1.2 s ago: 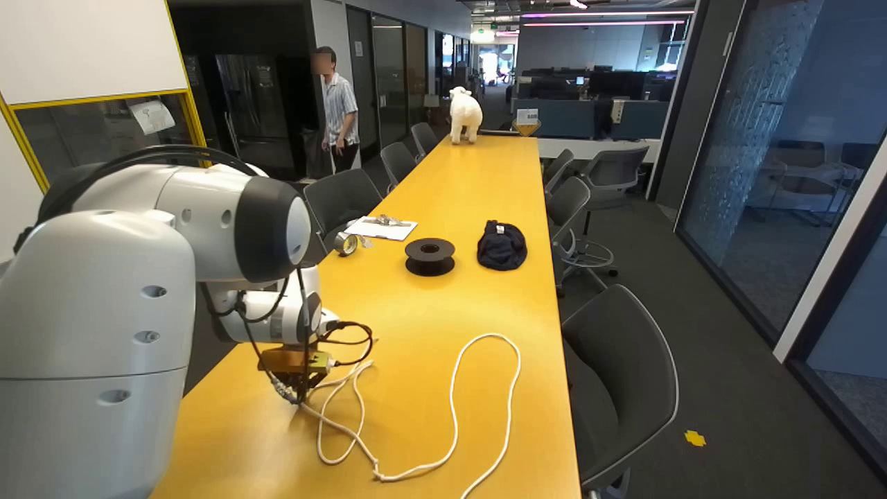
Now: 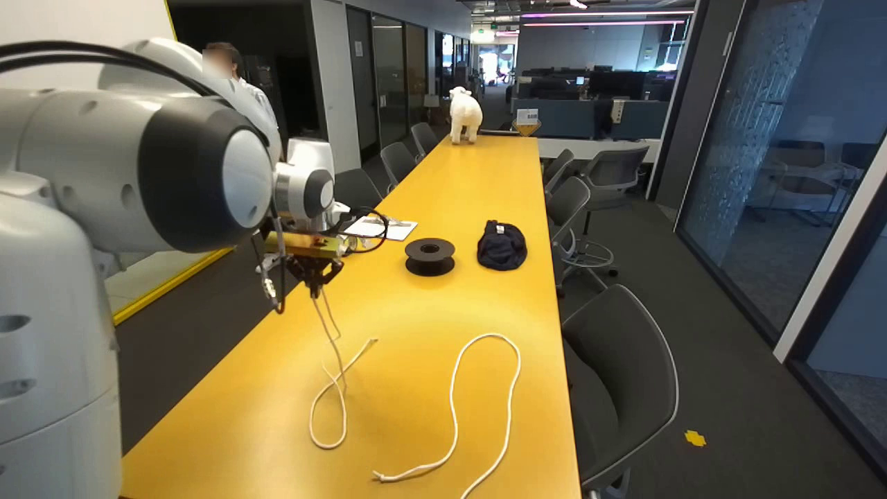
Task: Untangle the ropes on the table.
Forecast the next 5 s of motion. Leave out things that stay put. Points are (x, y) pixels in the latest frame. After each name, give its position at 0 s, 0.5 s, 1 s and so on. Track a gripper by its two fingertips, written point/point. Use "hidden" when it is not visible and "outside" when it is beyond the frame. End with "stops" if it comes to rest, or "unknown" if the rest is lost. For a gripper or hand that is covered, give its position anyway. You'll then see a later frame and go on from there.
white rope: (333, 370) (337, 356) (342, 342) (348, 352) (353, 366) (355, 376) (356, 384) (357, 389) (358, 389) (361, 386) (365, 384)
gripper: (317, 296)/(316, 296) (316, 221)/(314, 221) (330, 225)/(328, 225) (342, 267)/(340, 267) (349, 296)/(347, 296) (366, 324)/(365, 324) (377, 338)/(376, 338) (375, 338)/(374, 338) (368, 348)/(367, 348) (386, 334)/(385, 334) (404, 342)/(403, 342)

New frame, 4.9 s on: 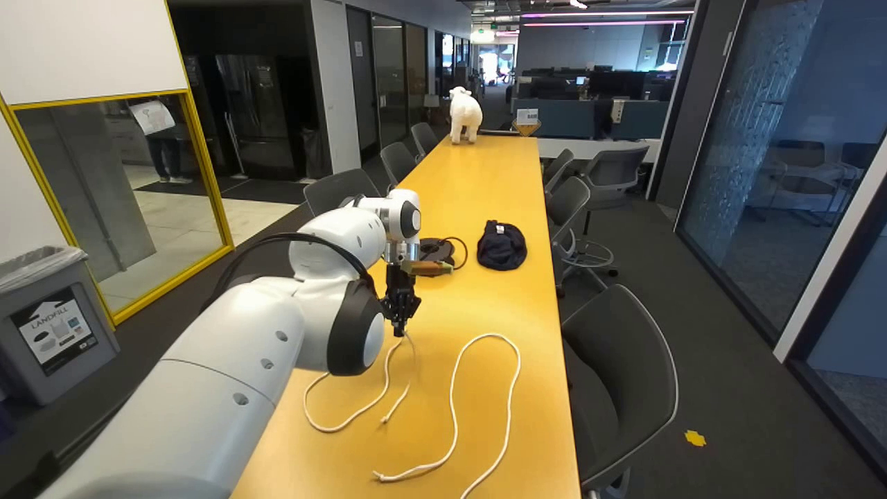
gripper: (400, 337)/(399, 337) (408, 349)/(406, 349) (401, 355)/(400, 355) (400, 367)/(399, 367) (401, 368)/(400, 368) (407, 371)/(406, 371) (409, 374)/(408, 375) (415, 371)/(396, 371) (423, 345)/(392, 344) (419, 297)/(383, 291) (415, 282)/(378, 274)

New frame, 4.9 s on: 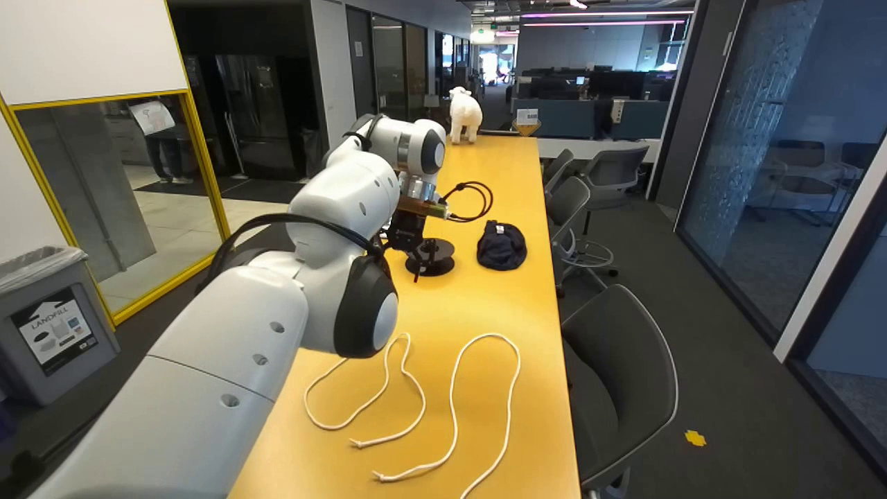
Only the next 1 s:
gripper: (415, 284)/(378, 276) (417, 261)/(381, 254) (418, 255)/(381, 247)

